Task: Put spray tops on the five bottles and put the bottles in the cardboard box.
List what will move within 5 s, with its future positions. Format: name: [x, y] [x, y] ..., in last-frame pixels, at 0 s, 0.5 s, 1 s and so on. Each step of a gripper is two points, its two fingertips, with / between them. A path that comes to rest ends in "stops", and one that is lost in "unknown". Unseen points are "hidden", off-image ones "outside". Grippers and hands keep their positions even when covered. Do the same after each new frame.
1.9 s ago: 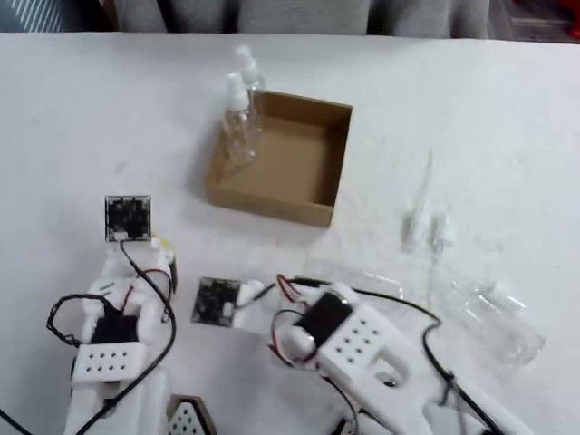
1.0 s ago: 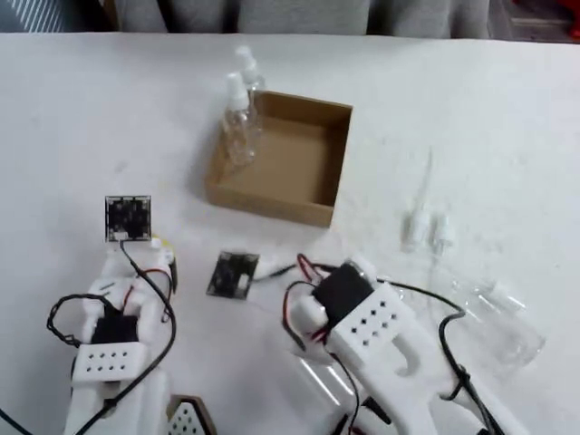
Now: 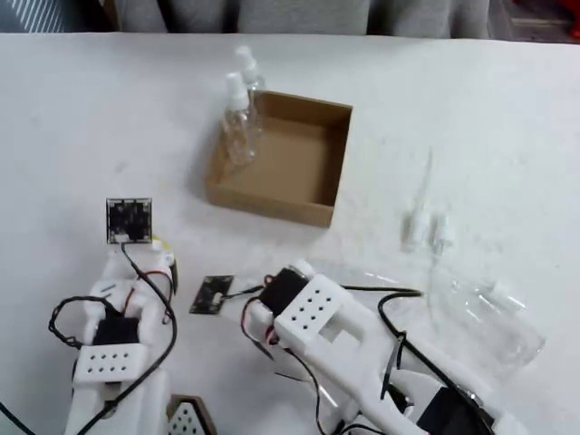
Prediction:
clear plastic bottle: [315, 378] [315, 376] [306, 344] [281, 272] [272, 266] [270, 266] [270, 266] [270, 266] [270, 266] [269, 266] [266, 267]
left gripper: [146, 240]/[155, 237] [146, 240]/[155, 237] [146, 240]/[155, 237] [146, 240]/[155, 237] [148, 240]/[158, 237] [169, 235]/[180, 235] [214, 224]/[232, 225] [244, 228]/[290, 233] [254, 235]/[306, 240] [252, 244]/[299, 249] [250, 255]/[294, 260]
right gripper: [293, 374]/[324, 348] [294, 373]/[321, 349] [283, 341]/[314, 320] [260, 261]/[297, 249] [278, 255]/[318, 244] [394, 237]/[429, 235] [456, 260]/[485, 268] [459, 268]/[486, 274] stops

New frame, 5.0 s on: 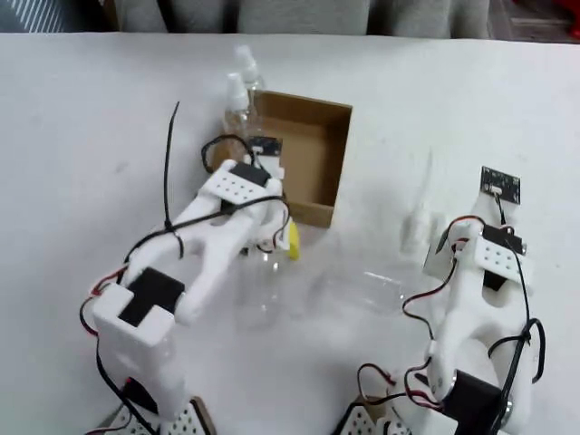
clear plastic bottle: [267, 266] [241, 279] [221, 287] [212, 283] [208, 282] [205, 282] [202, 281] [204, 277] [203, 276] [201, 275] [193, 274]
left gripper: [251, 254]/[295, 259] [230, 268]/[270, 278] [211, 274]/[251, 286] [198, 265]/[243, 273] [190, 257]/[239, 264] [191, 260]/[239, 266] [190, 261]/[234, 267] [188, 257]/[231, 258] [183, 258]/[234, 253] [180, 258]/[245, 250] [175, 254]/[237, 250]

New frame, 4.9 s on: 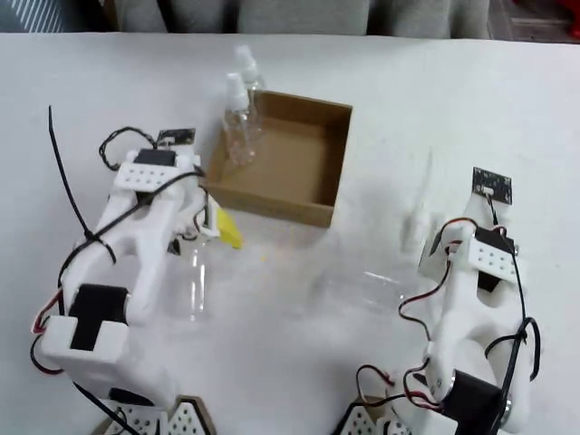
clear plastic bottle: [193, 275] [192, 273] [191, 280] [191, 286] [192, 285] [197, 266] [198, 249] [197, 244] [202, 263] [201, 280] [197, 291]
left gripper: [175, 254]/[240, 248] [175, 253]/[216, 257] [174, 258]/[222, 264] [176, 266]/[229, 273] [178, 268]/[223, 275] [180, 252]/[221, 255] [180, 240]/[222, 239] [176, 226]/[219, 224] [184, 240]/[226, 243] [186, 260]/[227, 268] [183, 270]/[232, 278]
right gripper: [453, 273]/[478, 278] [453, 273]/[478, 278] [453, 273]/[478, 278] [453, 273]/[478, 278] [453, 273]/[478, 278] [456, 265]/[482, 270] [465, 246]/[490, 252] [459, 240]/[485, 246] [452, 248]/[478, 253] [448, 254]/[473, 258] [447, 256]/[472, 260]

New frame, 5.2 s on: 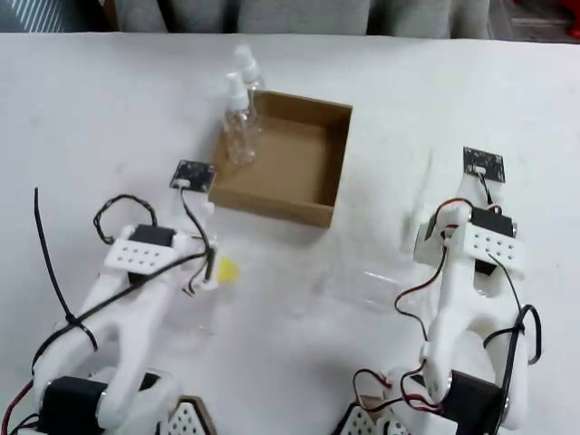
clear plastic bottle: [197, 293] [193, 297] [191, 299] [188, 293] [188, 289] [181, 274] [173, 260] [169, 255] stops
left gripper: [182, 270]/[236, 277] [181, 269]/[232, 281] [180, 268]/[231, 282] [183, 261]/[232, 276] [186, 257]/[225, 271] [173, 243]/[215, 249] [161, 228]/[205, 228] [154, 219]/[200, 217] [153, 211]/[197, 210] stops
right gripper: [447, 256]/[472, 260] [447, 256]/[472, 260] [447, 256]/[472, 260] [447, 256]/[472, 260] [447, 256]/[472, 260] [446, 257]/[472, 261] [446, 258]/[471, 262] [452, 242]/[478, 247] [458, 221]/[486, 227] [445, 227]/[477, 236] [427, 227]/[461, 236]

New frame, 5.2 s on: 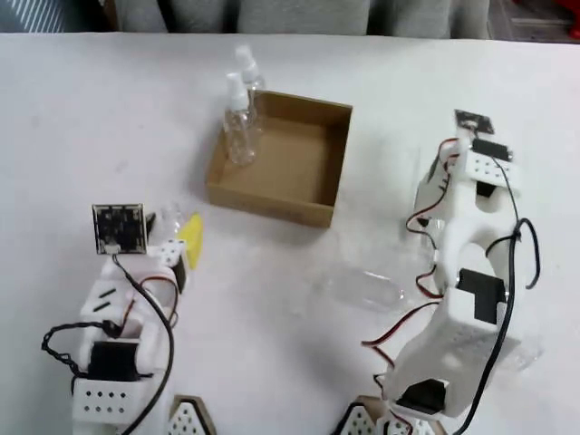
clear plastic bottle: [169, 254] [169, 254] [171, 245] [172, 236] [182, 230] [204, 228] [221, 227] stops
white spray top: [439, 241] [439, 241] hidden hidden hidden hidden [319, 107] [274, 96] [249, 103] [236, 121] [229, 139]
left gripper: [154, 214]/[198, 213] [154, 214]/[198, 213] [154, 207]/[198, 206] [153, 201]/[198, 199] [164, 196]/[208, 196] [191, 193]/[233, 198] [213, 191]/[254, 201] stops
right gripper: [424, 224]/[459, 231] [429, 228]/[450, 234] [455, 203]/[478, 209] [481, 178]/[506, 185] [461, 153]/[490, 157] [373, 127]/[409, 122] [293, 104]/[336, 92] [251, 92]/[291, 81] [226, 99]/[266, 88] [213, 119]/[252, 107] [206, 138]/[244, 125]

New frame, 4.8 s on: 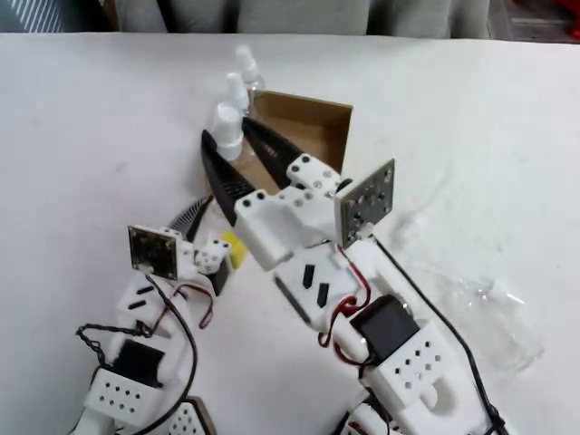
clear plastic bottle: [221, 228] [221, 228] [221, 229] [219, 230] [219, 229] [220, 228] [212, 204] [213, 155] [221, 139] [224, 147] [226, 155]
white spray top: [228, 132] [230, 149] [229, 166] [219, 178] [221, 188] [221, 188] [204, 173] [203, 127] [213, 111] [219, 119] [223, 125]
left gripper: [212, 195]/[254, 203] [212, 195]/[254, 203] [211, 195]/[253, 203] [208, 197]/[251, 205] [209, 197]/[251, 204] [210, 196]/[252, 203] [188, 170]/[242, 174] [183, 125]/[244, 122] [196, 110]/[250, 106] [204, 118]/[252, 116] [211, 126]/[253, 128]
right gripper: [205, 130]/[244, 118] [209, 148]/[244, 136] [210, 165]/[241, 153] [200, 174]/[232, 159] [222, 172]/[265, 148] [325, 160]/[349, 154] [365, 208]/[373, 210] [380, 205]/[387, 207] stops

